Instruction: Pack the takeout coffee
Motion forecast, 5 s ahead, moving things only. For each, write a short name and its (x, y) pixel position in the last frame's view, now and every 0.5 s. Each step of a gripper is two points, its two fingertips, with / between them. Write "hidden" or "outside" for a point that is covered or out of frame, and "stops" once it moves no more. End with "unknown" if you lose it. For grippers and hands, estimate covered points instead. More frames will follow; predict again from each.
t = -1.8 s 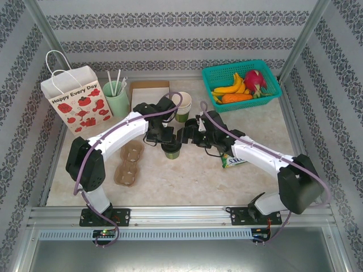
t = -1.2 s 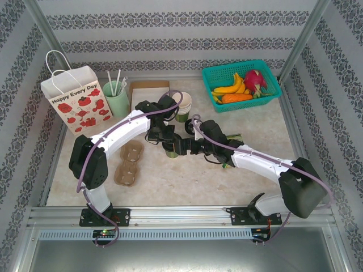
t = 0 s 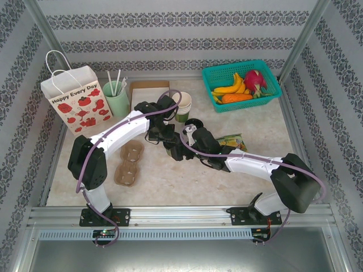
robot's left gripper: (167, 140)/(167, 140) (168, 141)/(168, 141) (168, 140)/(168, 140) (168, 141)/(168, 141) (168, 139)/(168, 139) (168, 139)/(168, 139) (168, 140)/(169, 140) (169, 139)/(169, 139) (169, 139)/(169, 139) (168, 138)/(169, 138) (160, 135)/(167, 135)
robot's right gripper: (173, 149)/(188, 143) (176, 153)/(190, 148) (181, 145)/(195, 143) (180, 146)/(193, 144) (180, 133)/(190, 135) (184, 138)/(188, 140) (183, 138)/(186, 139) (184, 136)/(191, 140) (175, 138)/(185, 143) stops

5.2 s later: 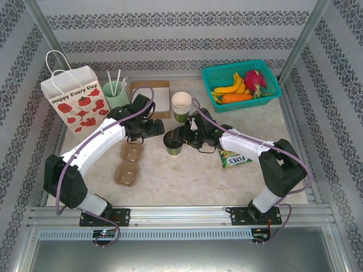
green coffee cup with black lid: (174, 143) (174, 143) (174, 143) (180, 143) (199, 140) (212, 128) (206, 115) (204, 111) stops
brown cardboard cup carrier: (129, 163) (129, 163) (129, 163) (129, 163) (129, 163) (129, 163) (129, 163) (129, 163) (129, 163) (140, 164) (151, 160)
robot's left gripper: (142, 135)/(160, 131) (139, 145)/(158, 138) (140, 146)/(159, 139) (140, 146)/(159, 139) (139, 137)/(158, 129) (133, 135)/(152, 127) (118, 143)/(137, 134) (115, 152)/(134, 143) (121, 155)/(140, 150) (141, 153)/(158, 148) (166, 144)/(182, 140)
robot's right gripper: (174, 137)/(185, 142) (168, 136)/(184, 139) (166, 139)/(183, 139) (167, 139)/(182, 139) (197, 134)/(212, 137) (209, 120)/(222, 125) (202, 107)/(215, 112) (198, 100)/(211, 107) (200, 98)/(216, 106) (211, 97)/(229, 105) (204, 110)/(222, 114)

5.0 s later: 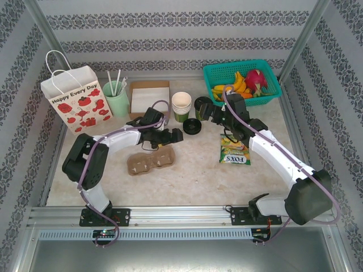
brown cardboard cup carrier: (151, 160) (152, 157) (153, 153) (161, 152) stops
white paper bag with red fruit print: (78, 100) (78, 100) (78, 100) (78, 100) (78, 100) (78, 100) (78, 100) (79, 101) (82, 103) (87, 110) (93, 118)
robot's left gripper: (166, 144)/(181, 140) (143, 135)/(161, 129) (133, 163)/(150, 156) (156, 153)/(172, 149) (118, 133)/(137, 124) (48, 99)/(67, 81) (23, 104)/(36, 88) (43, 103)/(51, 94) (54, 102)/(55, 102) (57, 119)/(57, 119) (68, 124)/(68, 124)
robot's right gripper: (204, 110)/(223, 114) (193, 121)/(212, 123) (190, 122)/(209, 123) (185, 126)/(203, 125) (168, 146)/(179, 139) (158, 149)/(168, 141) (157, 147)/(167, 139) (155, 146)/(166, 138) (160, 150)/(169, 142) (163, 154)/(170, 147) (160, 154)/(166, 149)

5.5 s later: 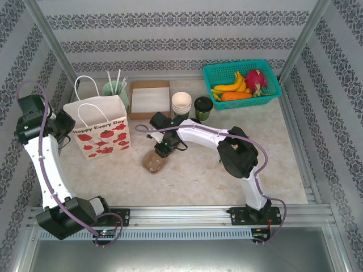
brown cardboard cup carrier: (161, 152) (170, 152) (201, 131) (207, 124) (215, 118) (223, 107) (216, 95) (178, 95) (169, 103) (167, 110) (164, 115)
white paper bag with red fruit print: (99, 126) (115, 132) (142, 134) (156, 134) (168, 134) stops
robot's left gripper: (71, 125)/(71, 125) (86, 128)/(86, 128) (114, 131)/(114, 131) (132, 132)/(137, 129) (140, 129)/(150, 125) (132, 114)/(154, 115) (146, 85)/(163, 94) (161, 87)/(162, 87) stops
robot's right gripper: (162, 155)/(165, 152) (174, 153)/(174, 152) (206, 134)/(207, 134) (214, 127)/(215, 127) (221, 122)/(221, 122) (234, 117)/(235, 117) (221, 95)/(221, 95) (177, 99)/(177, 99) (172, 108)/(172, 108) (172, 114)/(172, 114) (167, 117)/(167, 117)

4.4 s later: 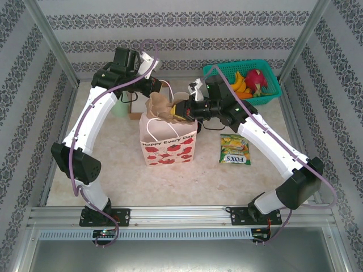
brown cardboard cup carrier: (168, 108) (163, 114) (169, 116) (175, 118) (175, 119) (176, 123) (177, 126) (177, 128) (176, 129) (175, 131) (175, 134)
white paper bag with red fruit print: (168, 137) (166, 134) (170, 133) (174, 131) (174, 131) (175, 131) (176, 131) (176, 131) (176, 133) stops
robot's left gripper: (160, 86)/(161, 86) (161, 85)/(161, 86) (159, 84)/(164, 86) (145, 85)/(158, 94) (145, 91)/(160, 103) (159, 103)/(170, 120) (165, 117)/(172, 137) (166, 121)/(171, 142) (141, 89)/(158, 103) (153, 87)/(164, 92) (165, 89)/(165, 89)
robot's right gripper: (173, 113)/(173, 113) (165, 115)/(166, 115) (174, 118)/(174, 118) (177, 119)/(177, 119) (177, 119)/(177, 119) (178, 121)/(178, 121) (177, 123)/(177, 123) (178, 129)/(179, 129) (178, 131)/(178, 131) (178, 133)/(179, 133) (179, 138)/(179, 138)

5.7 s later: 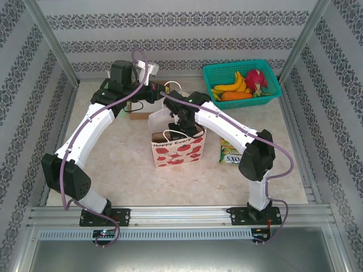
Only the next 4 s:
brown cardboard cup carrier: (175, 138) (177, 141) (179, 143) stops
robot's right gripper: (179, 142)/(179, 142) (181, 145)/(181, 145) (183, 150)/(184, 150) (183, 154)/(184, 153) (180, 154)/(187, 152) (185, 154)/(185, 153) (186, 158)/(187, 158) (183, 152)/(183, 152) (181, 148)/(181, 148)

